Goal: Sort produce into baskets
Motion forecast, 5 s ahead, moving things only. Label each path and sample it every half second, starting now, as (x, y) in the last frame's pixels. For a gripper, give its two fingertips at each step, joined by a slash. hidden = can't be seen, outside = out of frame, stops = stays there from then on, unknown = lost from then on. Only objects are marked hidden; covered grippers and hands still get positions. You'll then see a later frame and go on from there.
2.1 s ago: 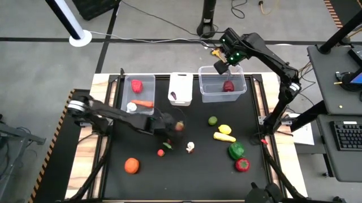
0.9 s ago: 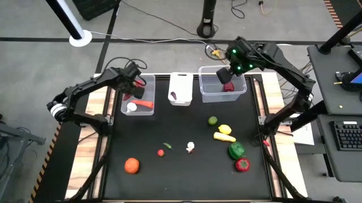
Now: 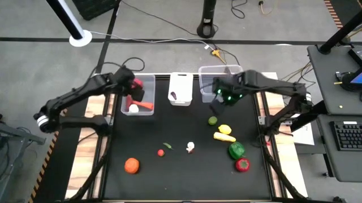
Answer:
green lime: (213, 121) hidden hidden hidden hidden hidden hidden (205, 86) stops
robot's left gripper: (133, 90)/(139, 93) (135, 94)/(140, 96) (135, 93)/(140, 96) (136, 93)/(140, 96) (138, 95)/(143, 98) (147, 104)/(152, 106) (156, 117)/(160, 120) stops
robot's right gripper: (217, 109)/(225, 103) (211, 123)/(220, 118) (208, 122)/(217, 118) (209, 122)/(215, 119) (195, 106)/(200, 103) (215, 76)/(221, 73) (217, 77)/(225, 73) (207, 92)/(213, 88) (195, 128)/(202, 123) (191, 147)/(197, 141) (189, 146)/(194, 142)

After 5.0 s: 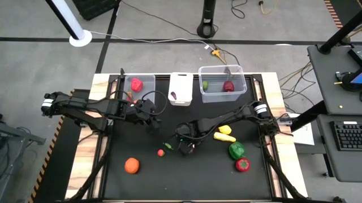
orange: (132, 166) (132, 166) (132, 166) (132, 166) (132, 166) (132, 166) (132, 166) (154, 131) (168, 121) (177, 115) (180, 115)
robot's left gripper: (157, 116)/(161, 121) (157, 116)/(160, 121) (150, 132)/(152, 137) (133, 150)/(138, 153) (127, 156)/(136, 160) (125, 163)/(136, 169) (129, 161)/(138, 167) (150, 128)/(156, 133) (169, 108)/(170, 118) (175, 112)/(174, 119) (179, 110)/(178, 117)
robot's right gripper: (189, 146)/(194, 142) (190, 146)/(191, 145) (185, 125)/(185, 125) (185, 83)/(185, 83) (187, 82)/(189, 79) (186, 79)/(189, 75) (188, 75)/(191, 71) (197, 83)/(197, 77) (192, 112)/(190, 103) (187, 115)/(186, 98) (183, 124)/(180, 104)

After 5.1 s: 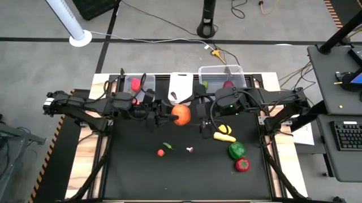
orange: (180, 115) (183, 110) (198, 86) (222, 78) (221, 78) (220, 80) (218, 79) (214, 93) (219, 94) (215, 93) (215, 90)
robot's left gripper: (179, 110)/(178, 117) (177, 110)/(176, 117) (161, 108)/(164, 114) (155, 109)/(161, 114) stops
robot's right gripper: (183, 123)/(180, 103) (184, 120)/(182, 103) (198, 84)/(204, 74) (216, 80)/(226, 77) (214, 80)/(224, 76) (214, 82)/(224, 78) (212, 81)/(222, 77) (211, 80)/(222, 76) (214, 93)/(224, 89) (222, 121)/(235, 116) (219, 128)/(232, 127)

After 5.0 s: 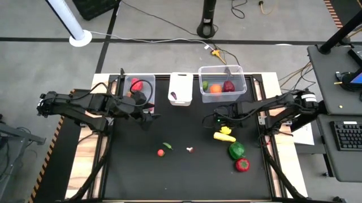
yellow lemon: (225, 130) (225, 130) (225, 130) hidden (221, 85) (214, 83) hidden hidden hidden hidden (215, 83)
robot's left gripper: (155, 106)/(160, 115) (154, 106)/(160, 115) (153, 107)/(159, 115) (153, 107)/(159, 115) (153, 107)/(159, 115) (160, 120)/(165, 129) (168, 131)/(169, 141) (169, 140)/(168, 150) (169, 142)/(169, 147) (167, 138)/(167, 139) (166, 111)/(166, 112)
robot's right gripper: (219, 128)/(232, 127) (219, 129)/(229, 128) (219, 127)/(227, 127) (208, 89)/(216, 87) (217, 76)/(228, 74) (215, 78)/(227, 75) (213, 83)/(224, 78) stops

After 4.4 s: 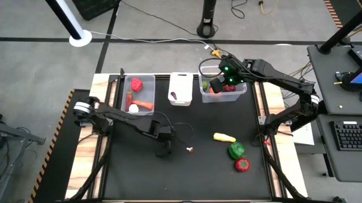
yellow corn cob: (225, 138) (225, 138) (225, 138) (225, 138) (225, 138) (225, 138) (225, 138) (225, 138) (223, 137) (215, 134) (207, 132)
robot's left gripper: (167, 142)/(167, 142) (167, 117)/(167, 117) (154, 100)/(155, 100) (161, 86)/(161, 86) (177, 86)/(177, 86) (180, 84)/(182, 86) (175, 90)/(178, 94) (168, 109)/(170, 114) (159, 103)/(162, 107) stops
robot's right gripper: (213, 84)/(224, 79) (213, 85)/(224, 79) (209, 92)/(218, 84) (207, 94)/(216, 87) (207, 99)/(216, 93) (218, 115)/(227, 107) (218, 133)/(223, 122) (220, 142)/(223, 130) (218, 143)/(221, 132) (218, 142)/(220, 138) (207, 136)/(209, 133)

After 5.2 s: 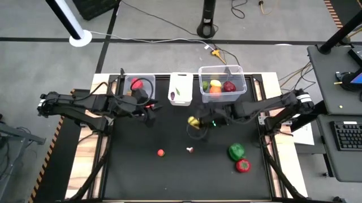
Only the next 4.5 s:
yellow corn cob: (197, 123) (185, 113) (174, 102) (166, 94) (162, 91) (145, 89) (144, 90) (149, 94) stops
robot's left gripper: (159, 102)/(162, 107) (157, 100)/(159, 104) (160, 93)/(164, 103) (169, 95)/(171, 104) (166, 96)/(167, 98) (137, 94)/(139, 96) (135, 97)/(139, 99) (137, 97)/(142, 100) (149, 107)/(153, 112) (156, 107)/(160, 112)
robot's right gripper: (195, 124)/(196, 120) (174, 86)/(176, 83) (169, 91)/(169, 88) (168, 93)/(168, 89) (170, 88)/(171, 83) (177, 93)/(181, 89) (187, 117)/(193, 112) (191, 144)/(196, 139) (192, 151)/(198, 146) (189, 153)/(194, 147)

